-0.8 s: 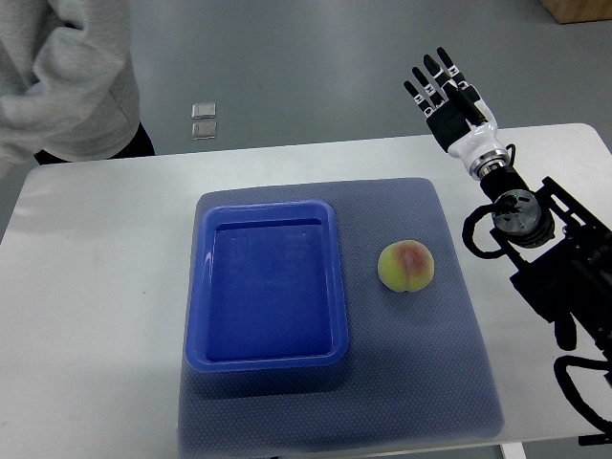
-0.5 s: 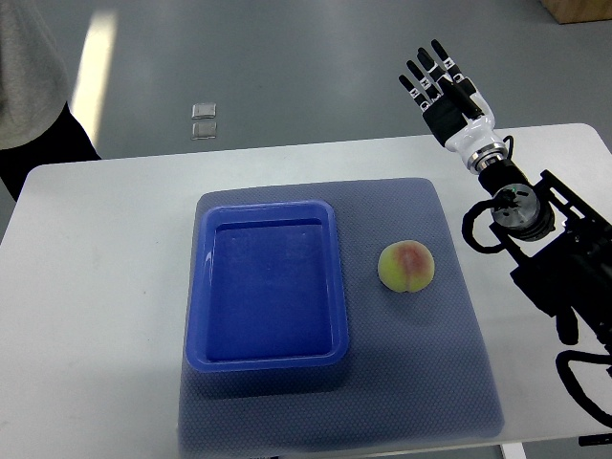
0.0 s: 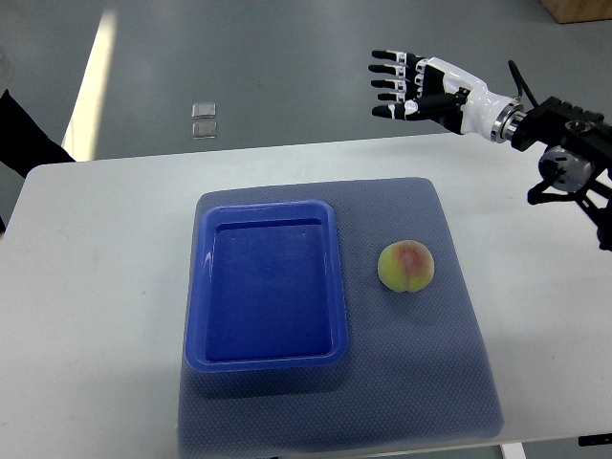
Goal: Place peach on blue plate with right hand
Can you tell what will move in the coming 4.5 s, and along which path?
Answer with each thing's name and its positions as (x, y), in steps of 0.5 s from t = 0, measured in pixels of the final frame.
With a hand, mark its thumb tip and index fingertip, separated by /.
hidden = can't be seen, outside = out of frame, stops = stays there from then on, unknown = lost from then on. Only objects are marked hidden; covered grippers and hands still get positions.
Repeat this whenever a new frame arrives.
yellow-red peach: (405, 266) (405, 266) (405, 266) (405, 266) (404, 261) (400, 247) (419, 178) (362, 156) (294, 205) (262, 262)
black and white robot right hand: (374, 112)/(373, 54) (420, 193)/(390, 140) (446, 256)/(397, 207) (436, 282)/(390, 233) (424, 283)/(384, 233) (416, 268)/(381, 224) (437, 200)/(396, 154) (381, 179)/(339, 131) (312, 224)/(272, 177) (280, 274)/(239, 229)

